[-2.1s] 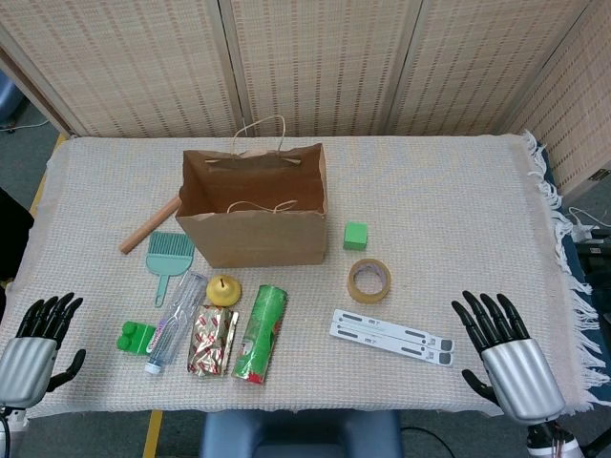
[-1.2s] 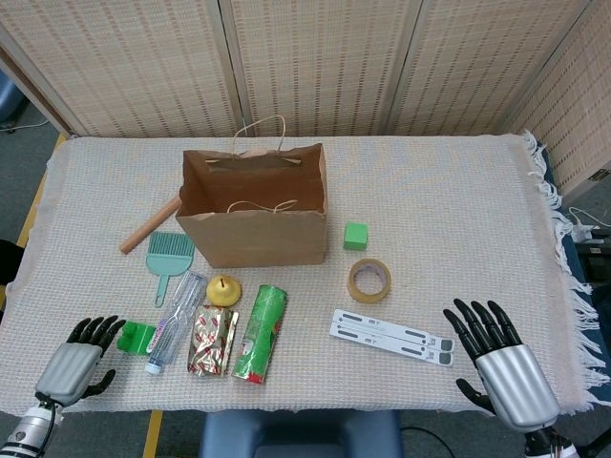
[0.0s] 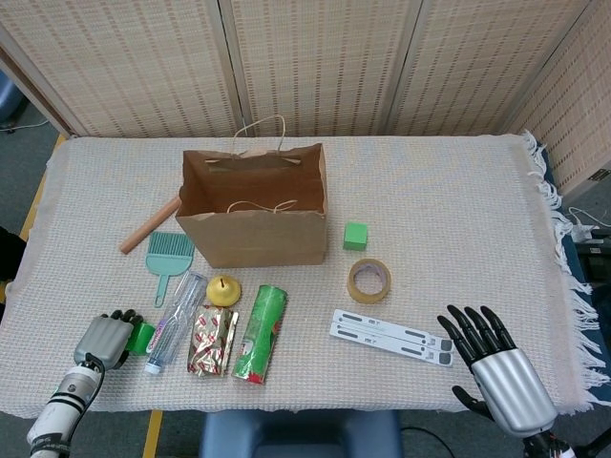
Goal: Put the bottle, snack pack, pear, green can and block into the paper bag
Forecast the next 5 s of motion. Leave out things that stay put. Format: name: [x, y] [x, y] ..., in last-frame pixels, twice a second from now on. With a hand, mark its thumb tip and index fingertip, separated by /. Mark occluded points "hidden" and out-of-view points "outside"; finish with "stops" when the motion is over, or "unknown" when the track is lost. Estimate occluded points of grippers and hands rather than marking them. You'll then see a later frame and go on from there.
green studded toy block: [136, 338] [143, 284] [157, 201] [241, 172] [268, 188] hidden hidden hidden hidden hidden hidden
left robot hand: [130, 352]/[142, 320] [144, 301]/[147, 263] [173, 220]/[161, 178] [250, 193]/[244, 149] [271, 207]/[273, 160] [268, 208]/[264, 150] [195, 220]/[189, 165] [141, 283]/[145, 239] [166, 333]/[203, 309] [192, 346]/[233, 335] [185, 324]/[222, 308]

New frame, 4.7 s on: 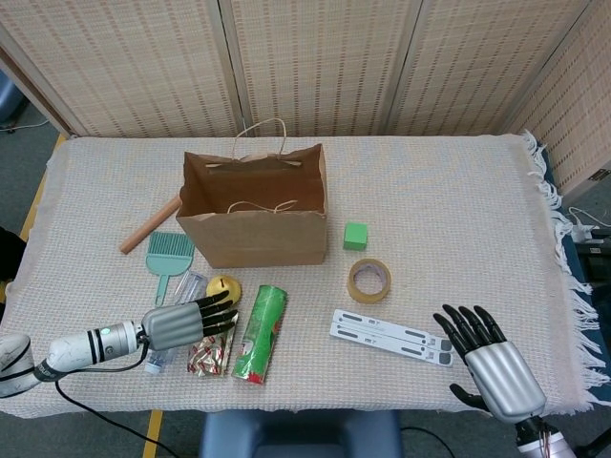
clear plastic bottle: [176, 321] [175, 321] [174, 321] [175, 321] [166, 319] [150, 292] [122, 237] [117, 189] [160, 187] [217, 206] [241, 217]
left robot hand: [194, 339]/[235, 324] [179, 315]/[213, 298] [167, 335]/[199, 319] [164, 342]/[193, 330] [160, 343]/[192, 333] [148, 322]/[177, 307] [126, 273]/[150, 243] [134, 212]/[139, 172] [179, 201]/[177, 161] [228, 224]/[233, 183] [249, 237]/[252, 185]

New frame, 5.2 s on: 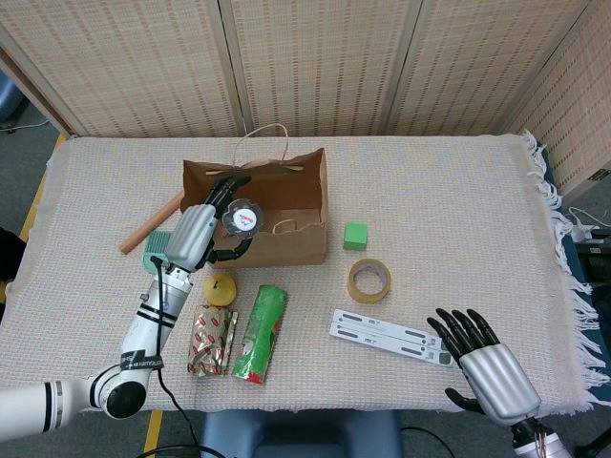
clear plastic bottle: [243, 219] [277, 203] [289, 207] stops
gold foil snack pack: [212, 341] [212, 341] [212, 341] [212, 341] [212, 341] [212, 341] [212, 341] [211, 341] [207, 343] [188, 330] [160, 286]
left robot hand: [250, 238]/[251, 178] [262, 237]/[259, 176] [211, 217]/[207, 160] [124, 264]/[133, 234] [133, 340]/[151, 301] [152, 355]/[172, 315] [180, 362]/[210, 352] [196, 367]/[225, 359] [198, 364]/[229, 355] [184, 349]/[210, 340] [160, 308]/[185, 289]
right robot hand: [446, 389]/[428, 319] [444, 391]/[425, 321] [445, 394]/[425, 323] [442, 397]/[421, 326] [441, 398]/[419, 327] [442, 398]/[421, 328] [443, 395]/[423, 325] [443, 393]/[422, 323] [442, 394]/[421, 323] [439, 397]/[418, 327] [435, 404]/[412, 333]

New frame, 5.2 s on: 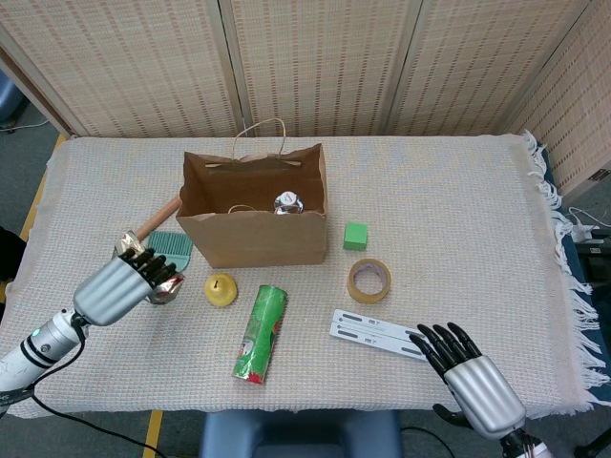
gold foil snack pack: [149, 268] [181, 216] [243, 187] [270, 176] [259, 161] [252, 169] hidden hidden hidden hidden hidden
left robot hand: [151, 291]/[175, 269] [187, 240]/[185, 195] [250, 207]/[230, 162] [274, 198]/[261, 152] [263, 183]/[250, 139] [253, 193]/[253, 141] [252, 199]/[255, 141] [204, 191]/[203, 134] [167, 248]/[177, 199] [136, 322]/[160, 282] [187, 333]/[223, 298]

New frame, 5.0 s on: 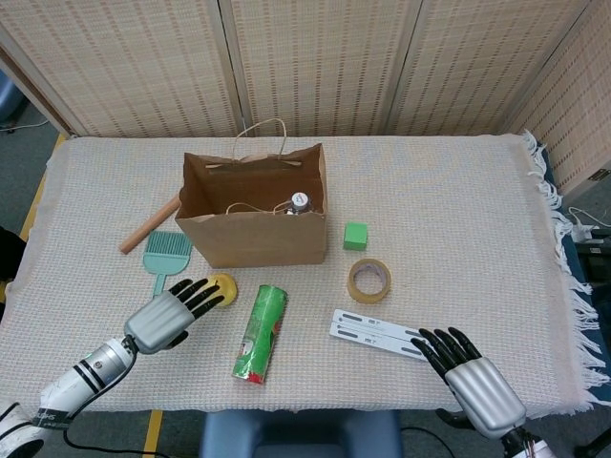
yellow pear: [221, 289] hidden [221, 290] [217, 291] [201, 285] [152, 231] [166, 195] [233, 189] [262, 195] [301, 215] hidden
left robot hand: [187, 333]/[223, 298] [213, 321]/[250, 288] [219, 309]/[253, 281] [215, 306]/[240, 284] [197, 301]/[219, 278] [157, 247]/[164, 216] [175, 211]/[176, 176] [240, 207]/[245, 170] [251, 212]/[258, 159] [207, 211]/[210, 159] [130, 243]/[137, 198]

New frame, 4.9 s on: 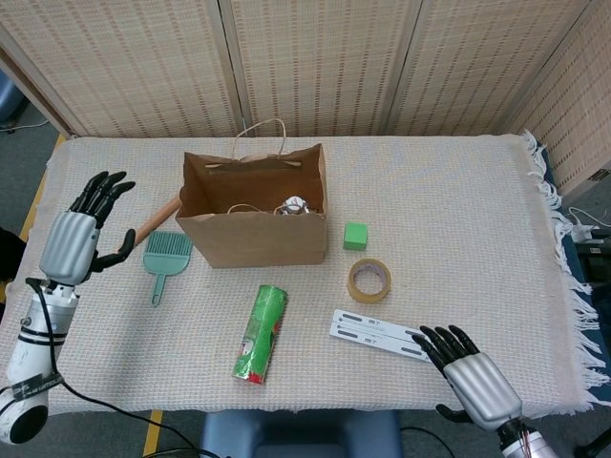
green chip can: [261, 334] [261, 334] [261, 334] [261, 334] [261, 334] [261, 334] [255, 342] [201, 309] [130, 243] [120, 194] [148, 179]
left robot hand: [132, 230]/[135, 183] [134, 297]/[156, 265] [182, 366]/[216, 359] [221, 374]/[253, 372] [244, 369]/[277, 367] [246, 367]/[285, 367] [238, 374]/[268, 376] [192, 345]/[222, 341] [136, 288]/[165, 270] [142, 242]/[161, 194] [168, 203]/[156, 145]

